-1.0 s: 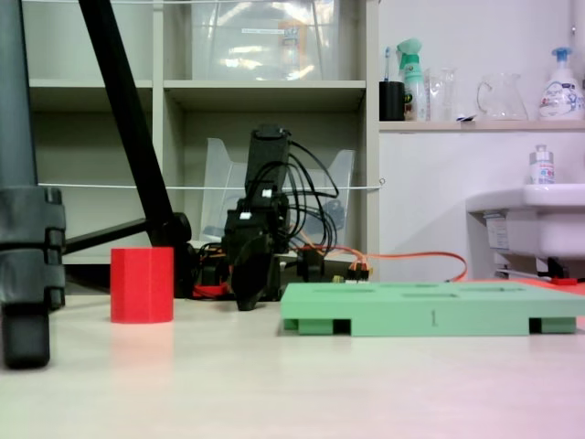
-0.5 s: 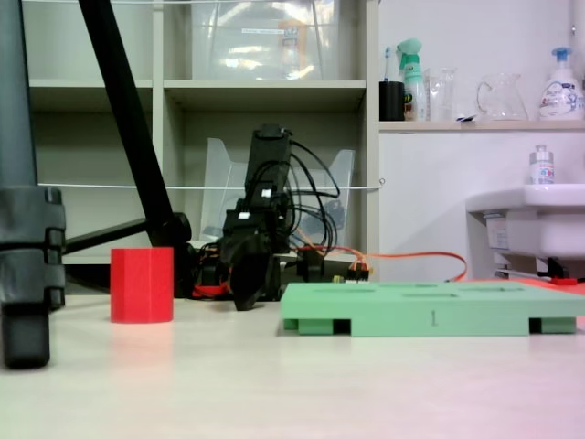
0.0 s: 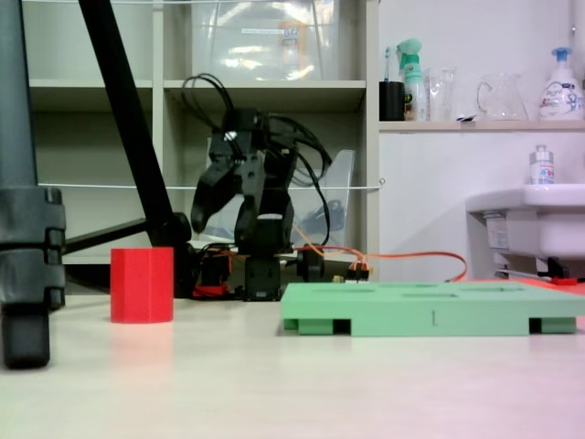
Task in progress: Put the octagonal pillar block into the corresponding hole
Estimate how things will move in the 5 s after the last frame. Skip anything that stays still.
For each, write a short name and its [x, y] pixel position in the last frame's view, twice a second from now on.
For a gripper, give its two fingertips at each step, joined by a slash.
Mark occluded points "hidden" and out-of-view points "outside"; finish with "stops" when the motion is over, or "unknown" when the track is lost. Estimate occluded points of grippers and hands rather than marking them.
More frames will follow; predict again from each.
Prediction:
red octagonal pillar block: [142, 284] [142, 284] [142, 284] [142, 284] [143, 284] [150, 277] [244, 237] [330, 223] [374, 238] [404, 248] [405, 249]
gripper: [200, 238]/[230, 240] [143, 205]/[197, 206] [116, 242]/[177, 241] [104, 256]/[167, 256] [106, 280]/[166, 279] [111, 282]/[166, 281] [193, 203]/[244, 203] [344, 209]/[393, 204] [370, 223]/[416, 221] [380, 237]/[424, 236] [381, 238]/[427, 237]

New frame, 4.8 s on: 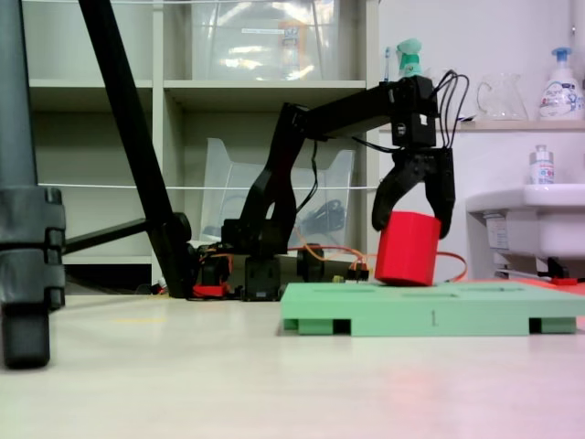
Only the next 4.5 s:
red octagonal pillar block: [408, 249] [402, 249] [405, 251] [413, 261] [409, 280] stops
gripper: [383, 238]/[428, 237] [375, 237]/[423, 235] [378, 241]/[427, 239] [390, 248]/[439, 245] [380, 259]/[437, 258] [347, 166]/[396, 162] [243, 104]/[267, 140] [233, 212]/[238, 252] [250, 252]/[251, 286] [254, 288]/[255, 314]

